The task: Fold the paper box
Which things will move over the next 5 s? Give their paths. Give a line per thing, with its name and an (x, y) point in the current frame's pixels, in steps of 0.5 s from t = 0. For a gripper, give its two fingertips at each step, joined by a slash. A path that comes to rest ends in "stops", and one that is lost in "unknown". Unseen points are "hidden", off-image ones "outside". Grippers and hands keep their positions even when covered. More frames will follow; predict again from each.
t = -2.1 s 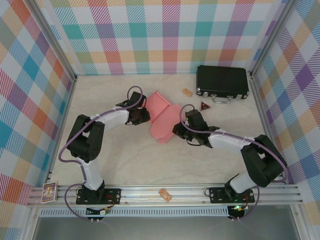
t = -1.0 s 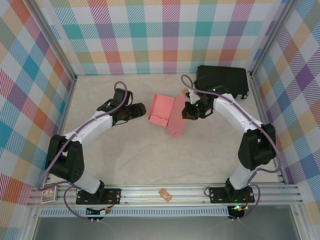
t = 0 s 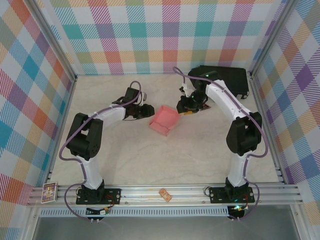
pink paper box: (166, 119) (168, 120) (169, 119) (175, 117) (175, 116) (175, 116) (174, 116) (174, 116) stops
robot's left gripper: (148, 114)/(153, 113) (149, 116)/(155, 114) (153, 119)/(158, 117) (153, 126)/(159, 123) (141, 104)/(150, 101) (146, 107)/(149, 107) (151, 114)/(153, 113) (150, 122)/(152, 121) (151, 127)/(153, 127) (156, 132)/(158, 132) (156, 133)/(158, 132)
robot's right gripper: (179, 114)/(184, 114) (179, 109)/(187, 109) (181, 101)/(189, 101) (178, 90)/(188, 89) (192, 96)/(203, 96) (186, 138)/(193, 137) (179, 145)/(183, 144) (180, 136)/(185, 136) (184, 130)/(189, 129) (193, 127)/(198, 126) (189, 126)/(197, 127)

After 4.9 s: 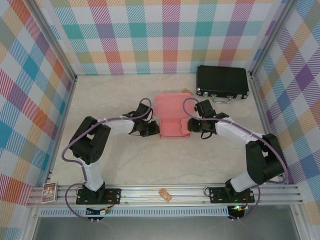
robot's left gripper: (156, 133)/(158, 132) (156, 133)/(158, 132) (156, 133)/(158, 132) (156, 133)/(158, 132) (155, 133)/(156, 133) (147, 135)/(148, 134) (146, 134)/(148, 134) (146, 134)/(148, 134) (146, 133)/(148, 133) (145, 135)/(147, 135) (144, 129)/(149, 129)
robot's right gripper: (191, 126)/(198, 127) (186, 125)/(192, 127) (186, 124)/(190, 126) (187, 125)/(189, 126) (186, 124)/(188, 124) (186, 123)/(186, 123) (186, 122)/(187, 122) (186, 122)/(187, 122) (186, 124)/(190, 123) (185, 122)/(191, 121) (189, 122)/(196, 122)

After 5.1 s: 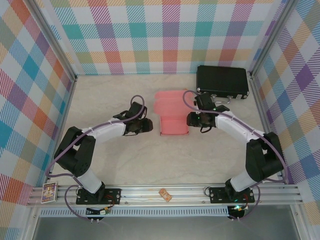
robot's left gripper: (145, 127)/(150, 126) (145, 115)/(150, 113) (144, 98)/(152, 97) (148, 96)/(156, 99) (151, 97)/(158, 103) (151, 99)/(159, 106) (153, 102)/(158, 105) (154, 100)/(158, 103) (154, 102)/(157, 104) (156, 102)/(156, 102) (157, 100)/(157, 100)
robot's right gripper: (189, 122)/(196, 122) (192, 133)/(199, 133) (194, 128)/(200, 128) (195, 103)/(202, 101) (190, 103)/(195, 98) (189, 104)/(193, 100) (188, 104)/(191, 101) (189, 104)/(190, 102) (190, 104)/(191, 103) (188, 103)/(188, 103) (187, 102)/(187, 102)

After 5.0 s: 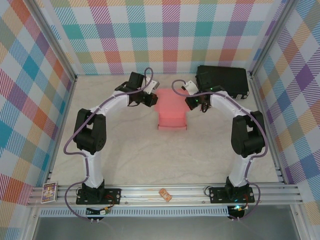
pink paper box: (172, 108) (170, 109) (170, 107) (168, 109) (168, 111) (168, 112) (169, 113) (170, 115) (171, 116) stops
robot's left gripper: (157, 100)/(157, 100) (157, 99)/(157, 99) (157, 98)/(157, 98) (155, 101)/(155, 101) (155, 103)/(155, 103) (155, 105)/(155, 105) (156, 106)/(157, 107) (157, 107)/(157, 107) (158, 109)/(158, 109) (159, 110)/(159, 110) (159, 113)/(160, 113)
robot's right gripper: (187, 102)/(187, 102) (186, 102)/(187, 102) (185, 101)/(185, 101) (183, 103)/(183, 102) (183, 105)/(183, 105) (183, 106)/(183, 106) (183, 106)/(183, 106) (184, 109)/(184, 109) (185, 110)/(185, 110) (186, 112)/(186, 112) (186, 114)/(186, 114)

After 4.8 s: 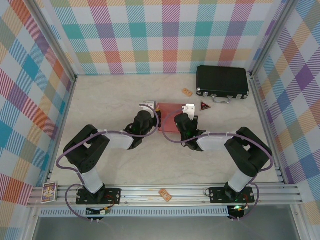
pink paper box: (171, 118) (172, 119) (172, 120) (172, 121) (173, 123) (173, 124) (173, 123) (174, 124) stops
robot's left gripper: (159, 111)/(159, 111) (158, 115)/(160, 115) (159, 115)/(159, 115) (160, 116)/(161, 116) (161, 117)/(161, 117) (161, 119)/(163, 119) (161, 122)/(162, 122) (162, 123)/(162, 123) (161, 125)/(162, 125) stops
robot's right gripper: (186, 113)/(186, 113) (186, 114)/(186, 114) (186, 115)/(186, 115) (186, 117)/(187, 117) (187, 119)/(187, 119) (187, 120)/(188, 120) (188, 121)/(188, 121) (188, 125)/(189, 125) (187, 130)/(192, 130) (187, 130)/(194, 130) (186, 132)/(194, 132)

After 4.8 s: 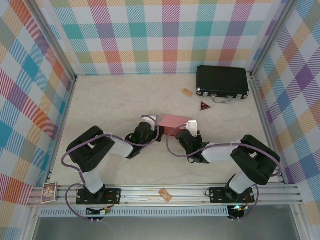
robot's left gripper: (161, 126)/(163, 127) (158, 128)/(162, 130) (154, 133)/(161, 135) (157, 130)/(163, 132) (158, 129)/(164, 131) (153, 129)/(162, 133) (139, 120)/(153, 126) (145, 97)/(158, 100) (157, 105)/(166, 106) (161, 114)/(167, 114) (162, 122)/(166, 122)
robot's right gripper: (186, 132)/(194, 132) (186, 134)/(195, 133) (186, 138)/(195, 137) (186, 137)/(196, 135) (187, 136)/(198, 134) (184, 141)/(196, 138) (185, 141)/(197, 135) (197, 118)/(210, 117) (190, 120)/(200, 121) (189, 126)/(198, 128) (189, 129)/(196, 131)

